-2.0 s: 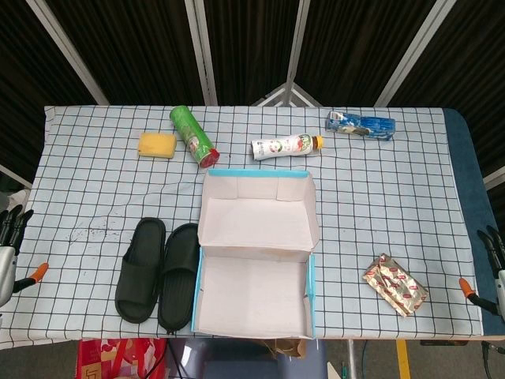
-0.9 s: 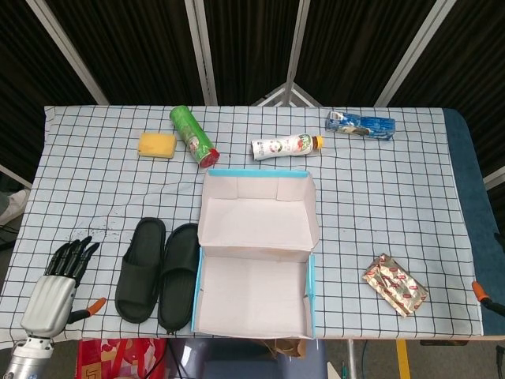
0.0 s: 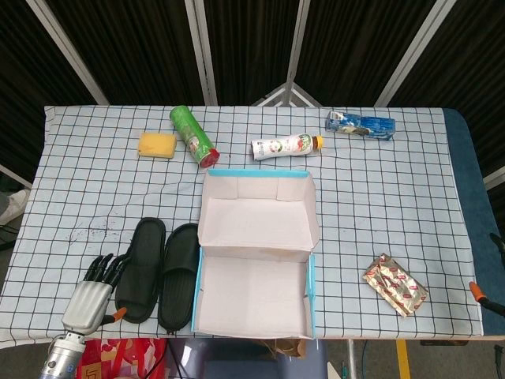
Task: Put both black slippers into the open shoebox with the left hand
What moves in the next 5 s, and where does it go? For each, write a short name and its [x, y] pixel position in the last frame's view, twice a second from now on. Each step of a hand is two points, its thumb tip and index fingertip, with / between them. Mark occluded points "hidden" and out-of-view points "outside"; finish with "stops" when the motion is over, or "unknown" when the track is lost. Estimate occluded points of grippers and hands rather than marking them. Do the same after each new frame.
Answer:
black slipper: [140, 271] [140, 271] [139, 266] [130, 251] [137, 216] [226, 230] [253, 249] [247, 261] [247, 256] [259, 258] [261, 261]
left robot hand: [125, 310]/[129, 257] [131, 302]/[135, 253] [130, 298]/[135, 256] [122, 286]/[124, 249] [118, 254]/[127, 226] [179, 248]/[232, 244] [210, 255]/[266, 262] [209, 262]/[265, 275] [214, 255]/[269, 269] [226, 257]/[281, 272] [228, 261]/[283, 276]

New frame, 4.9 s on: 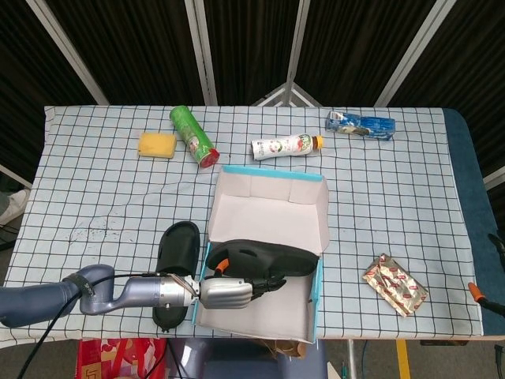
left robot hand: [228, 261]/[283, 276] [228, 265]/[281, 279] [229, 267]/[281, 278] [227, 270]/[279, 276] [206, 257]/[240, 244] [169, 269]/[187, 228] [160, 281]/[176, 230] [165, 275]/[179, 229] [167, 270]/[181, 229] [169, 269]/[184, 229] [170, 267]/[184, 229]

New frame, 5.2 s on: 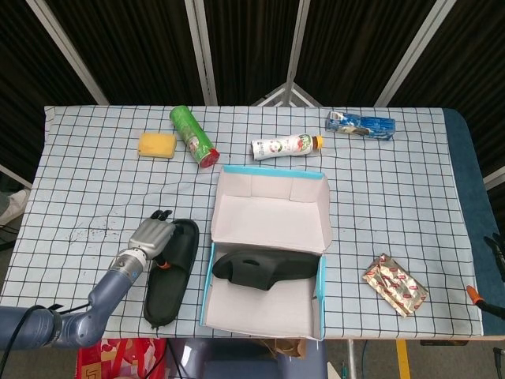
black slipper: [171, 272] [168, 246] [216, 220] [278, 262] [278, 276] [283, 287] [278, 292] [272, 301] [265, 306] [257, 308] [249, 305]
open blue and white shoebox: [268, 252] [268, 252] [268, 252] [268, 252] [268, 252] [268, 252] [268, 252] [268, 252] [268, 254] [264, 257] [259, 257]
left robot hand: [170, 265]/[183, 229] [166, 245]/[182, 208] [214, 228]/[239, 204] [286, 274]/[320, 254] [289, 284]/[321, 266] [294, 292]/[326, 275] [291, 298]/[321, 282] [286, 306]/[316, 292] [281, 311]/[311, 297] [275, 309]/[305, 295] [268, 303]/[298, 287]
right robot hand: [468, 287]/[484, 238] [468, 287]/[485, 238] [471, 287]/[488, 238] [475, 287]/[495, 238] stops

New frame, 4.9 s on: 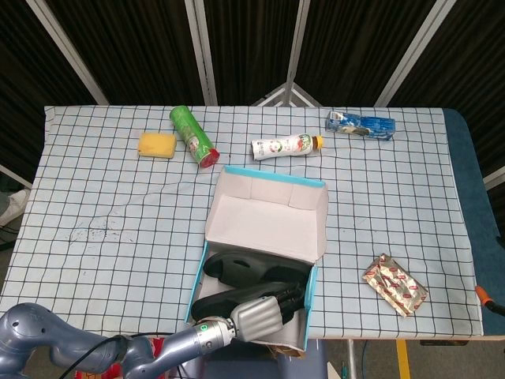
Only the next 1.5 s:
left robot hand: [269, 304]/[299, 288] [260, 299]/[293, 281] [239, 294]/[277, 273] [211, 292]/[238, 267]

